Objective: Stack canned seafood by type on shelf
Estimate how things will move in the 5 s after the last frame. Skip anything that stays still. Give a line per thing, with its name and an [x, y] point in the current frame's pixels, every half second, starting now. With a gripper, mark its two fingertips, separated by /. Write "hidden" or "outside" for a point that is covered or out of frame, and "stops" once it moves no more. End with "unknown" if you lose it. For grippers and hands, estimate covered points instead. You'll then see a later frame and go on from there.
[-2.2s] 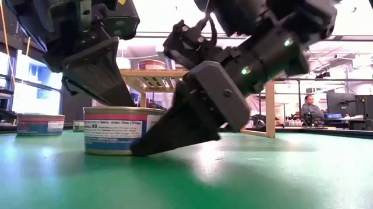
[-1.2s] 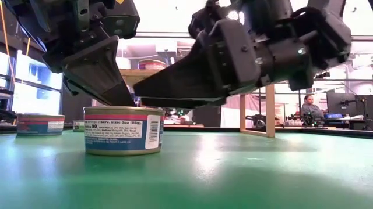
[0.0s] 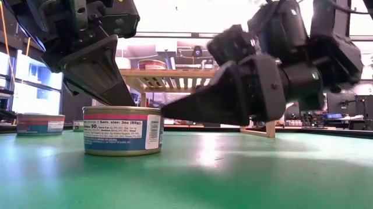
blue and pink seafood can: [123, 131] [123, 131] [109, 131] [93, 131] [93, 131] [100, 130] [112, 122] [133, 95] [152, 37] [148, 32] [144, 55]
robot's left gripper: [122, 132]/[122, 132] [125, 132]/[125, 132] [123, 132]/[123, 132] [128, 111]/[128, 111] [20, 118]/[20, 118] [81, 159]/[81, 159] [81, 152]/[81, 152] [68, 142]/[68, 142] [59, 135]/[59, 135] [82, 119]/[82, 119] [101, 18]/[101, 18]
robot's right gripper: [159, 111]/[156, 115] [145, 132]/[147, 129] [113, 126]/[121, 128] [98, 143]/[109, 142] [106, 159]/[114, 153] [97, 154]/[108, 151] [102, 130]/[114, 137] [126, 127]/[132, 137] [162, 21]/[165, 47] [136, 27]/[149, 41] [136, 55]/[154, 64]

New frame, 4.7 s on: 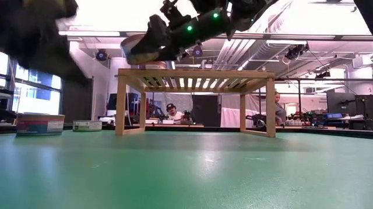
blue and pink seafood can: [141, 49] [146, 59] [147, 59] [147, 59] [147, 60] [145, 60] stops
robot's left gripper: [91, 84]/[91, 84] [114, 22]/[114, 22] [142, 37]/[142, 37] [147, 57]/[147, 57] [145, 60]/[145, 60] [142, 50]/[142, 50] [135, 38]/[135, 38] [139, 57]/[139, 57] [145, 51]/[145, 51] [146, 49]/[146, 49] [136, 23]/[136, 23]
robot's right gripper: [132, 49]/[148, 58] [136, 64]/[155, 73] [135, 66]/[153, 76] [137, 66]/[155, 75] [146, 62]/[163, 71] [152, 51]/[166, 59] [144, 55]/[157, 63] [146, 50]/[158, 59] [145, 48]/[156, 57] [153, 43]/[165, 50] [160, 62]/[173, 72]

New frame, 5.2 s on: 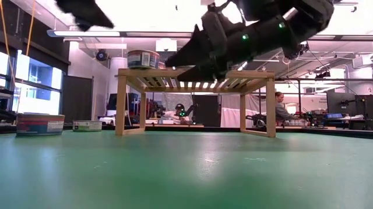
blue and pink seafood can: [40, 125] [40, 125] [41, 125] [49, 125] [82, 127] [121, 129] [122, 129] [121, 128] [112, 128] [107, 128] [111, 128]
robot's left gripper: [114, 28]/[114, 28] [48, 97]/[48, 97] [54, 114]/[54, 114] [55, 122]/[55, 122] [103, 107]/[103, 107] [107, 79]/[107, 79] [85, 142]/[85, 142] [109, 138]/[109, 138] [129, 131]/[129, 131] [103, 128]/[103, 128] [76, 125]/[76, 125]
robot's right gripper: [165, 64]/[177, 80] [166, 60]/[176, 77] [168, 47]/[176, 70] [174, 41]/[179, 68] [186, 58]/[188, 83] [175, 113]/[180, 123] [156, 135]/[166, 141] [124, 129]/[142, 132] [106, 134]/[128, 136] [103, 138]/[127, 137] [116, 130]/[136, 128]

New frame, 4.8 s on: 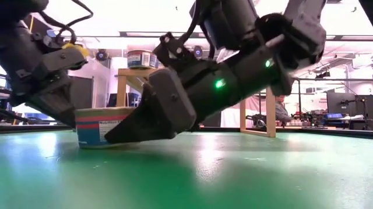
blue and pink seafood can: [109, 128] [115, 129] [119, 130] [123, 130] [136, 114] [156, 86] [175, 59] [187, 56] [192, 64] hidden hidden
robot's left gripper: [79, 126]/[79, 126] [79, 118]/[79, 118] [93, 115]/[93, 115] [102, 121]/[102, 121] [91, 110]/[91, 110] [83, 118]/[83, 118] [92, 109]/[92, 109] [97, 104]/[97, 104] stops
robot's right gripper: [108, 135]/[132, 133] [125, 145]/[143, 142] [121, 144]/[139, 146] [113, 145]/[130, 139] [123, 129]/[142, 131] [153, 47]/[163, 67] [174, 29]/[184, 41] [173, 70]/[185, 75] [179, 80]/[190, 84] stops

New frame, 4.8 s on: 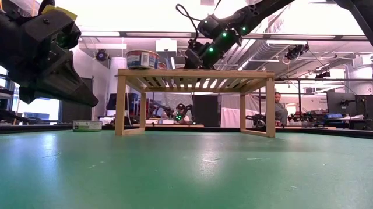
robot's left gripper: [97, 104]/[97, 104] [97, 104]/[97, 104] [147, 41]/[147, 41] [171, 44]/[171, 44] [179, 67]/[179, 67] [176, 74]/[176, 74] [174, 76]/[174, 76] [180, 65]/[180, 65] [176, 49]/[176, 49] [168, 43]/[168, 43] [162, 43]/[162, 43]
robot's right gripper: [179, 81]/[190, 85] [177, 74]/[189, 79] [180, 77]/[190, 81] [175, 72]/[184, 76] [175, 74]/[184, 78] [181, 78]/[189, 80] [193, 74]/[200, 76] [195, 76]/[202, 76] [190, 79]/[196, 82] [186, 82]/[190, 83] [188, 76]/[193, 78]

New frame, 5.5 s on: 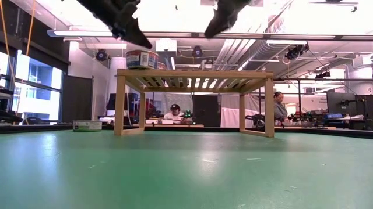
green and white tuna can: hidden hidden hidden hidden [279, 136] [270, 135] [265, 135] [251, 134] [244, 131] [247, 130] [245, 134]
robot's left gripper: [151, 46]/[151, 46] [139, 39]/[139, 39] [140, 36]/[140, 36] [155, 48]/[155, 48] [157, 45]/[157, 45] [180, 78]/[180, 78] [221, 117]/[221, 117] [230, 137]/[230, 137] [225, 140]/[225, 140] [167, 140]/[167, 140] [200, 126]/[200, 126]
robot's right gripper: [205, 37]/[208, 40] [254, 35]/[254, 43] outside outside [271, 49]/[270, 65] [330, 141]/[328, 147] [289, 147]/[288, 141] [253, 144]/[252, 139] [242, 140]/[248, 143] [261, 122]/[261, 131] [267, 136]/[267, 136]

